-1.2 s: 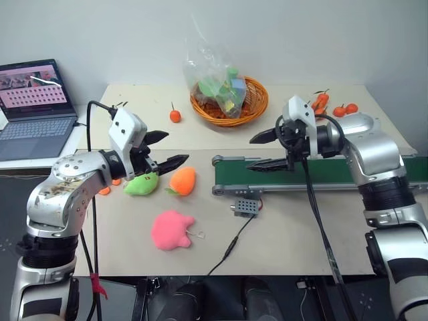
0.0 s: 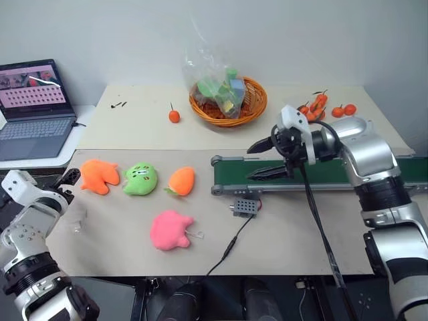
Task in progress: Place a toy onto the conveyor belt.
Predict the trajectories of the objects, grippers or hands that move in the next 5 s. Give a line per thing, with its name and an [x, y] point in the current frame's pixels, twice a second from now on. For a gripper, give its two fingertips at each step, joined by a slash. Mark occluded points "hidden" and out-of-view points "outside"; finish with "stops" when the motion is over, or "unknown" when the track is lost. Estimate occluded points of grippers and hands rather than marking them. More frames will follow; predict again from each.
orange fish-shaped plush toy: [100, 177] [99, 173] [99, 169] [94, 139] [103, 116] [155, 150] [212, 164] [225, 172] [246, 169] [268, 166] [299, 165]
left gripper: [76, 169]/[80, 175] [82, 170]/[85, 175] [88, 169]/[91, 173] [88, 142]/[90, 146] [98, 120]/[100, 124] [150, 152]/[149, 156] [207, 163]/[205, 167] [221, 172]/[219, 175] [215, 172]/[216, 185] [208, 172]/[213, 195] [193, 159]/[204, 183]
right gripper: [247, 152]/[245, 177] [250, 149]/[249, 175] [254, 147]/[252, 173] [256, 145]/[254, 172] [256, 144]/[255, 171] [258, 145]/[255, 171] [263, 147]/[258, 173] [270, 149]/[262, 175] [267, 148]/[259, 174] [265, 147]/[257, 174] [255, 149]/[250, 175]

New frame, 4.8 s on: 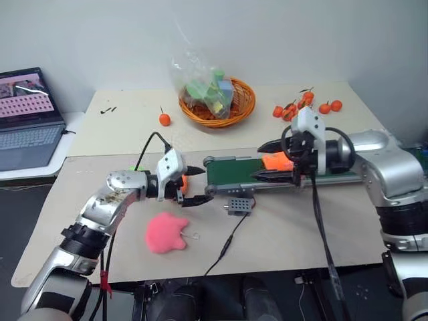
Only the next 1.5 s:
orange fish-shaped plush toy: [284, 165] [322, 165] [357, 163] [394, 162]
left gripper: [206, 171]/[213, 197] [174, 140]/[190, 162] [174, 134]/[193, 154] [171, 133]/[190, 153]
right gripper: [257, 150]/[251, 176] [253, 148]/[249, 174] [247, 147]/[243, 173] [248, 148]/[245, 173]

